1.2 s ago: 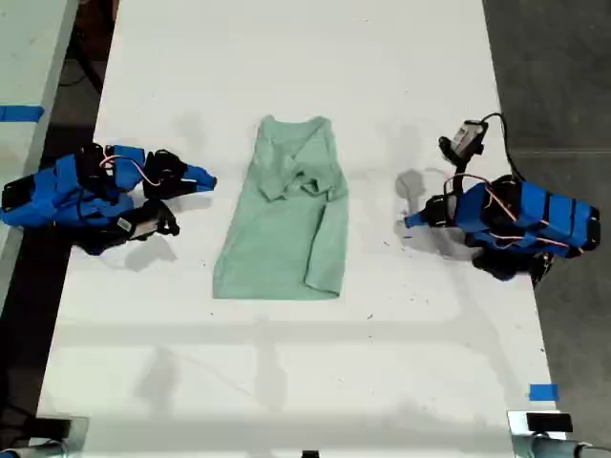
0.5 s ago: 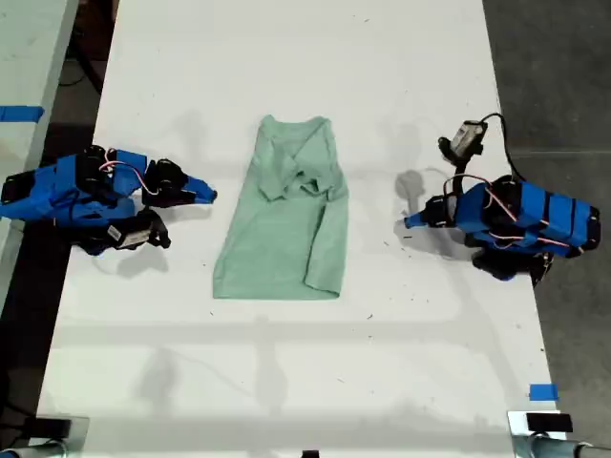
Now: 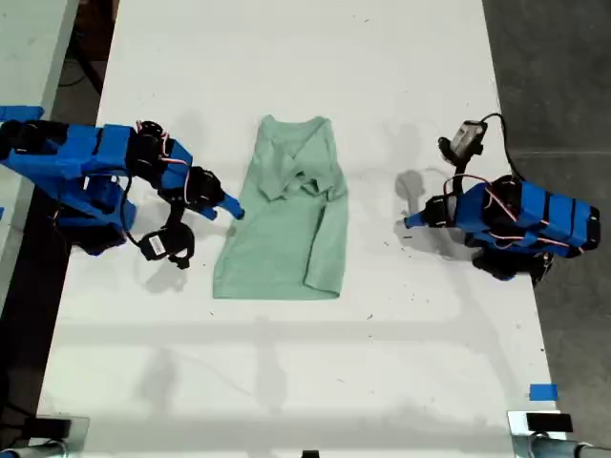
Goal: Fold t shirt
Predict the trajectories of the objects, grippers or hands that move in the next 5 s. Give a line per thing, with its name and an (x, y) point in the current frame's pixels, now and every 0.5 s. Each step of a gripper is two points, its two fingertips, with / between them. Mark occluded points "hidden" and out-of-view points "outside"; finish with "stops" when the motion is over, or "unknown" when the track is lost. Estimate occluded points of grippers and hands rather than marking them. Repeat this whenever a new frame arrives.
mint green t-shirt: (287, 217) (287, 217) (285, 216) (283, 215) (286, 214) (291, 211) (291, 211) (292, 211) (301, 210) stops
robot's left gripper: (221, 216)/(237, 216) (217, 249)/(232, 253) (222, 253)/(234, 257) (225, 251)/(226, 251) (251, 242)/(252, 242) (274, 240)/(274, 240) (271, 239)/(286, 244) (281, 228)/(297, 230) (309, 229)/(321, 227) (264, 216)/(283, 212) (210, 195)/(216, 187)

